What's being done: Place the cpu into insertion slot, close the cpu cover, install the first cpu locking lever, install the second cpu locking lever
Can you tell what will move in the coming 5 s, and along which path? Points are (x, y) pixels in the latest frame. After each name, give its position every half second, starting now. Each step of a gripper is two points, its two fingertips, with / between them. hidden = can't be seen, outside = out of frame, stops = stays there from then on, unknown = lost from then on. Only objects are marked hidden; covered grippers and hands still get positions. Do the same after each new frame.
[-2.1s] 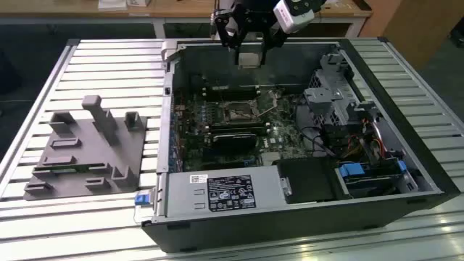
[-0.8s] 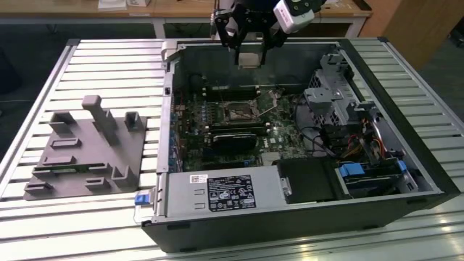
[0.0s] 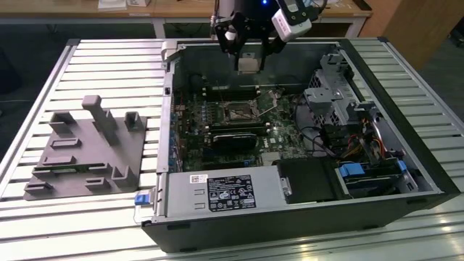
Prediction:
silver CPU chip: (249, 66) (248, 68) (248, 71) (247, 73) (246, 76) (246, 79) (246, 82) (246, 85) (245, 87) (245, 90) (244, 93)
gripper: (258, 72)/(237, 73) (257, 76)/(237, 76) (257, 78)/(236, 78) (256, 80)/(236, 80) (255, 82)/(236, 83) (255, 85)/(235, 85) (254, 87)/(235, 88) (254, 90)/(235, 91) (253, 93)/(234, 93) (253, 96)/(234, 96) (252, 98)/(234, 98)

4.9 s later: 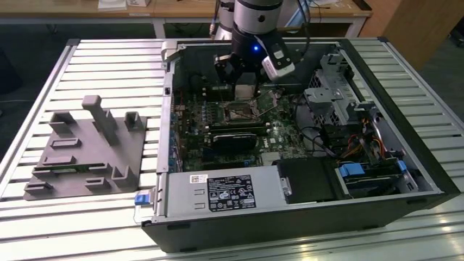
gripper: (252, 98)/(234, 98) (252, 100)/(234, 101) (251, 102)/(234, 103) (251, 103)/(234, 103) (252, 103)/(234, 103) (252, 104)/(234, 102) (253, 105)/(235, 102) stops

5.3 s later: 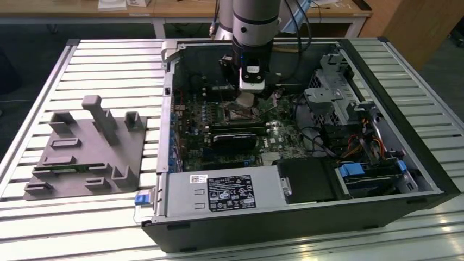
gripper: (254, 108)/(238, 101) (254, 109)/(239, 101) (254, 110)/(240, 101) (254, 111)/(241, 101) (254, 112)/(242, 101) (254, 113)/(243, 101) (253, 114)/(244, 102) (253, 115)/(245, 102) stops

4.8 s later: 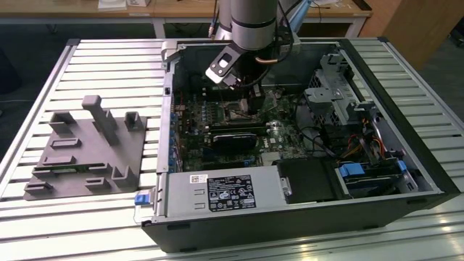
gripper: (252, 117)/(248, 104) (251, 118)/(248, 104) (249, 117)/(247, 104) (247, 116)/(245, 103) (244, 116)/(242, 103) (243, 116)/(241, 103) (242, 117)/(241, 104) (242, 118)/(240, 105) stops

